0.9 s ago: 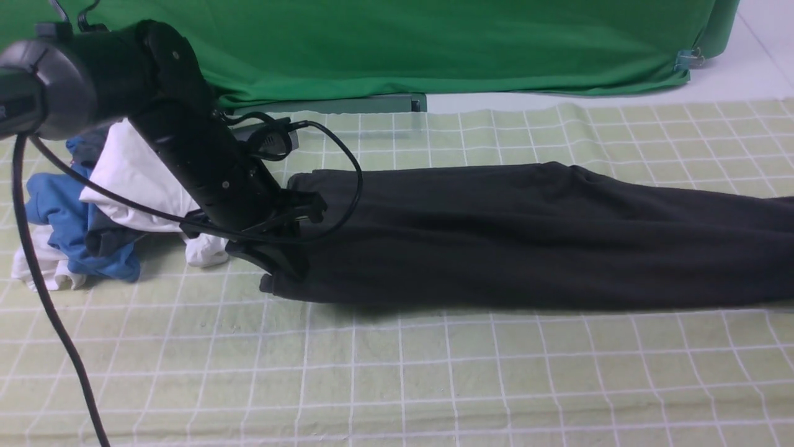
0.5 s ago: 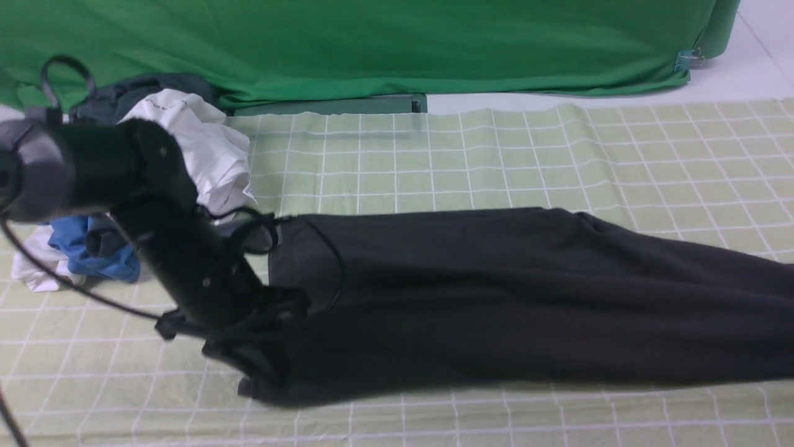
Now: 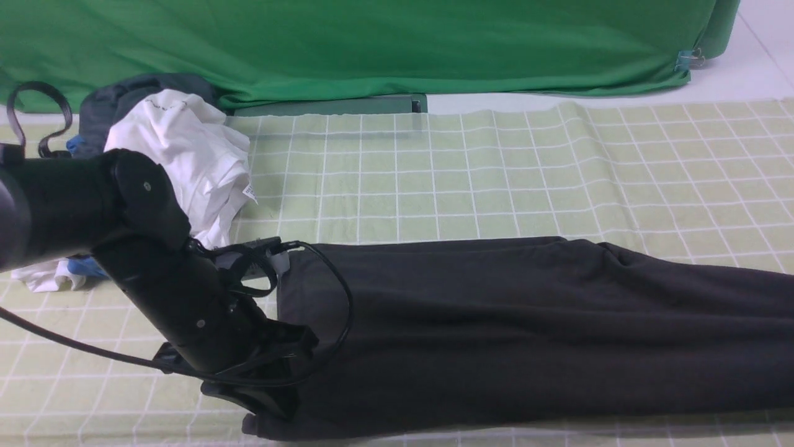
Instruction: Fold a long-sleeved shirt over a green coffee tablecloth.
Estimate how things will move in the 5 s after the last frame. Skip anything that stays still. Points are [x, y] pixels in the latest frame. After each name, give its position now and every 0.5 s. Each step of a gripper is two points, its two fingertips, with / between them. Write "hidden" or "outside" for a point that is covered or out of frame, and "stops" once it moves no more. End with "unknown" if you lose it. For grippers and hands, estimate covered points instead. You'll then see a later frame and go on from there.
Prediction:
dark long-sleeved shirt: [528, 338] [526, 338] [499, 333] [459, 333] [457, 339] stops
robot's left gripper: [278, 413]/[286, 413] [253, 319]/[297, 324] [234, 199]/[254, 197] [228, 189]/[229, 189] [229, 188]/[232, 188] [224, 190]/[233, 188] [224, 196]/[234, 193] [266, 220]/[278, 218] [364, 291]/[384, 294] [363, 286]/[384, 289] [357, 288]/[379, 291]
robot's right gripper: outside outside [608, 166]/[610, 166] [352, 247]/[358, 246] [298, 304]/[346, 293] [492, 211]/[494, 210] outside outside outside outside outside

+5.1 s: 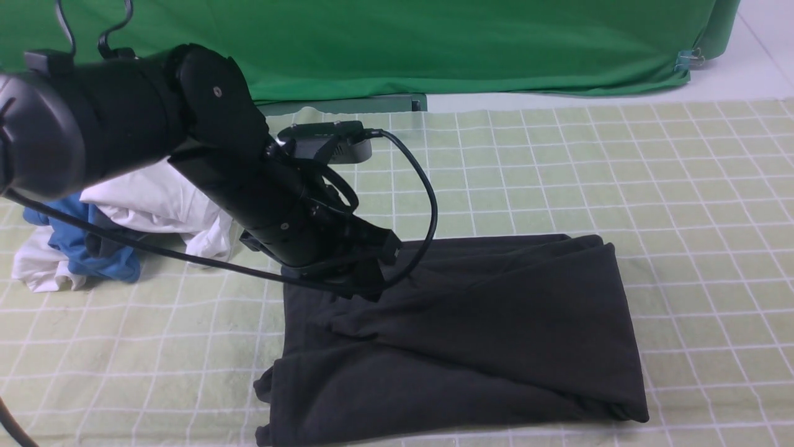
robot's left gripper: [357, 288]/[378, 292] [340, 291]/[362, 296] [338, 291]/[361, 295] [334, 277]/[355, 281] [238, 139]/[239, 139] [109, 253]/[110, 254] [83, 266]/[84, 267] [77, 257]/[78, 257] [69, 252]/[71, 253] outside [35, 370]/[37, 370]

